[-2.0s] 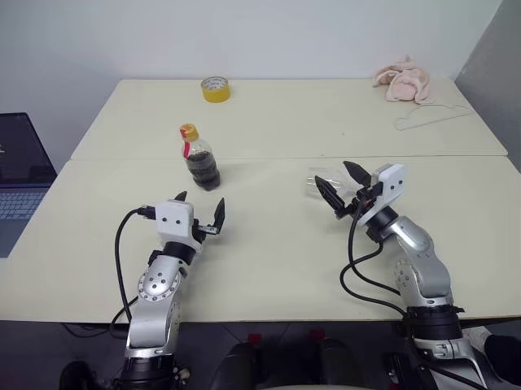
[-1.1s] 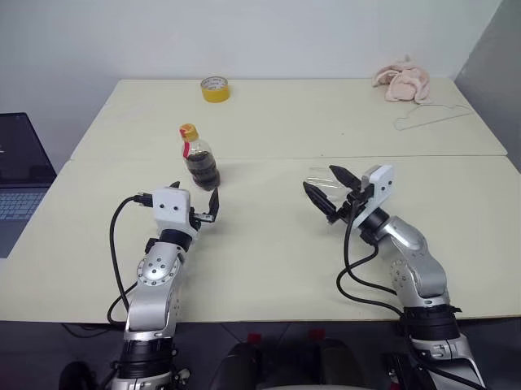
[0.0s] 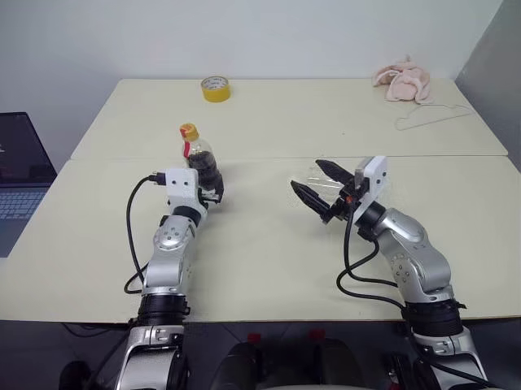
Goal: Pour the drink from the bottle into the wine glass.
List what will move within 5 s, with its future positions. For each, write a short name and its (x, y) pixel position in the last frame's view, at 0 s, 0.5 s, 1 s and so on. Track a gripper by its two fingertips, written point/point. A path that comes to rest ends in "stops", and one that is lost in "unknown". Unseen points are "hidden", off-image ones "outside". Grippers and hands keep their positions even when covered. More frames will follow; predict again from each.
plastic bottle of dark drink: (201, 161) (204, 159) (201, 160) (200, 160) (201, 160) (201, 161) (227, 173) (259, 182) (270, 188) (261, 193) (261, 191)
yellow bottle cap: (189, 132) (195, 129) (190, 130) (189, 131) (190, 132) (190, 133) (221, 143) (257, 152) (271, 157) (260, 160) (260, 158)
left gripper: (186, 170)/(221, 175) (187, 162)/(224, 166) (186, 158)/(222, 161) (186, 153)/(221, 156) (187, 151)/(219, 153) (190, 152)/(217, 154) (219, 161)/(245, 167) (253, 168)/(276, 177) (264, 173)/(287, 184) (254, 180)/(278, 189) (254, 180)/(278, 189)
right gripper: (291, 180)/(315, 160) (286, 187)/(309, 165) (282, 188)/(305, 165) (281, 186)/(304, 163) (281, 186)/(304, 162) (281, 185)/(304, 162) (272, 150)/(298, 123) (256, 145)/(284, 120) (253, 155)/(281, 131) (246, 162)/(273, 136) (246, 160)/(256, 148)

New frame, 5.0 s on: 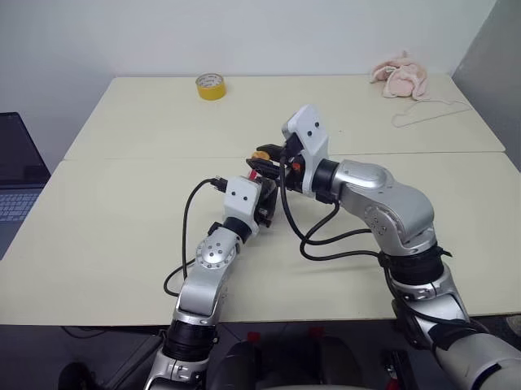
yellow bottle cap: (260, 158) (261, 161) (261, 164) (261, 166) (261, 166) (261, 166) (262, 167) stops
right gripper: (246, 160)/(256, 148) (244, 166)/(251, 144) (242, 173)/(247, 140) (237, 179)/(239, 135) (234, 167)/(250, 129) (235, 162)/(260, 131) (232, 162)/(258, 133) (232, 163)/(258, 134) (239, 165)/(264, 136) (252, 168)/(277, 138) (272, 170)/(296, 140)

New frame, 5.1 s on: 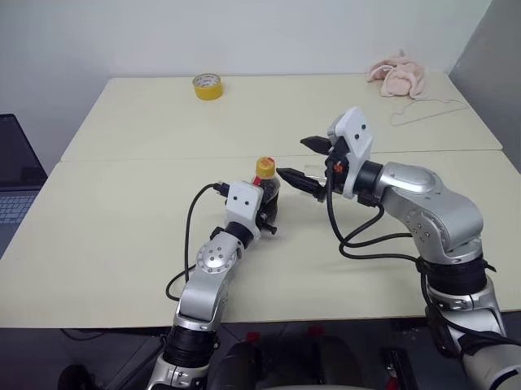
yellow bottle cap: (265, 167) (265, 167) (264, 165) (264, 165) (264, 165) (269, 166) (274, 167) (276, 167) (277, 167) (273, 166) (268, 166)
right gripper: (276, 170)/(300, 141) (260, 175)/(282, 144) (244, 161)/(270, 134) (232, 161)/(259, 136) (231, 158)/(260, 135) (238, 160)/(266, 137) (245, 162)/(273, 139) (252, 165)/(279, 141) (260, 169)/(287, 145) (267, 172)/(292, 148) (253, 175)/(277, 148)

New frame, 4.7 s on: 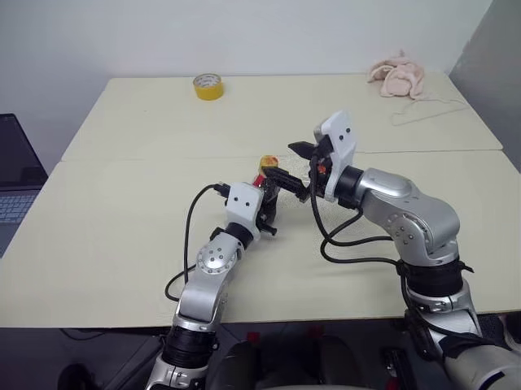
right gripper: (261, 167)/(287, 145) (247, 180)/(270, 150) (238, 165)/(264, 143) (237, 158)/(265, 143) (242, 157)/(270, 144) (251, 160)/(279, 146) (261, 166)/(289, 150) (276, 169)/(302, 152) (277, 172)/(300, 152) (258, 160)/(284, 143) (245, 154)/(273, 140)

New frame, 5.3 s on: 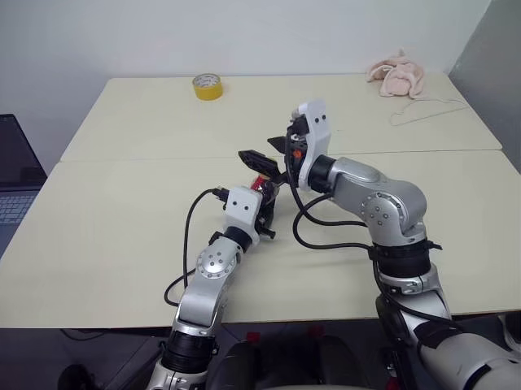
plastic bottle of dark drink: (264, 197) (264, 197) (264, 197) (264, 196) (232, 182) (187, 164) (168, 162) (170, 168) (170, 168) (172, 168) (176, 166)
yellow bottle cap: (269, 166) (269, 165) (282, 180) (291, 191) (287, 187) (286, 186) (286, 186) (286, 186) (286, 186) (287, 186) (291, 187)
left gripper: (253, 188)/(275, 198) (253, 188)/(275, 198) (254, 188)/(276, 198) (254, 188)/(276, 197) (221, 178)/(245, 185) (175, 165)/(202, 167) (156, 162)/(182, 162) (156, 168)/(185, 168) (150, 172)/(188, 169) (159, 186)/(198, 188) (224, 205)/(257, 221)
right gripper: (239, 152)/(267, 140) (239, 154)/(268, 144) (256, 152)/(284, 142) (269, 149)/(298, 141) (271, 147)/(298, 133) (275, 149)/(300, 129) (276, 154)/(301, 133) (275, 155)/(300, 134) (276, 156)/(300, 134) (292, 164)/(315, 140) (337, 192)/(354, 162)

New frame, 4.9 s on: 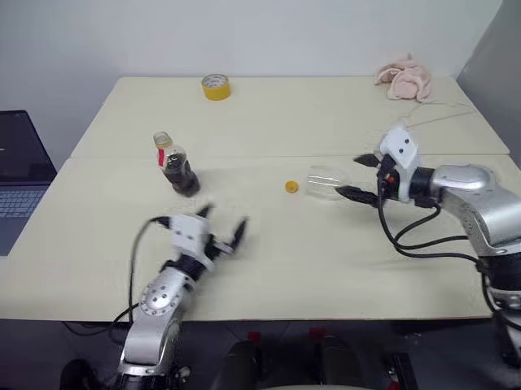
clear wine glass: (342, 184) (339, 184) (342, 182) (341, 182) (337, 189) (337, 193) (334, 195) (329, 194) (325, 193) (292, 170) (273, 136)
left gripper: (212, 204)/(247, 218) (262, 206)/(289, 229) (259, 207)/(287, 228) (257, 207)/(285, 228) (255, 207)/(284, 227) (256, 207)/(284, 227) (257, 207)/(285, 227) (256, 207)/(284, 227) (255, 208)/(283, 227) (245, 210)/(273, 229) (229, 214)/(257, 232)
right gripper: (335, 188)/(353, 159) (345, 201)/(357, 171) (352, 193)/(357, 170) (350, 195)/(355, 177) (346, 200)/(353, 177) (348, 201)/(352, 171) (348, 202)/(346, 176) (344, 200)/(343, 181) (339, 199)/(340, 187) (301, 186)/(306, 179) (266, 163)/(278, 159)

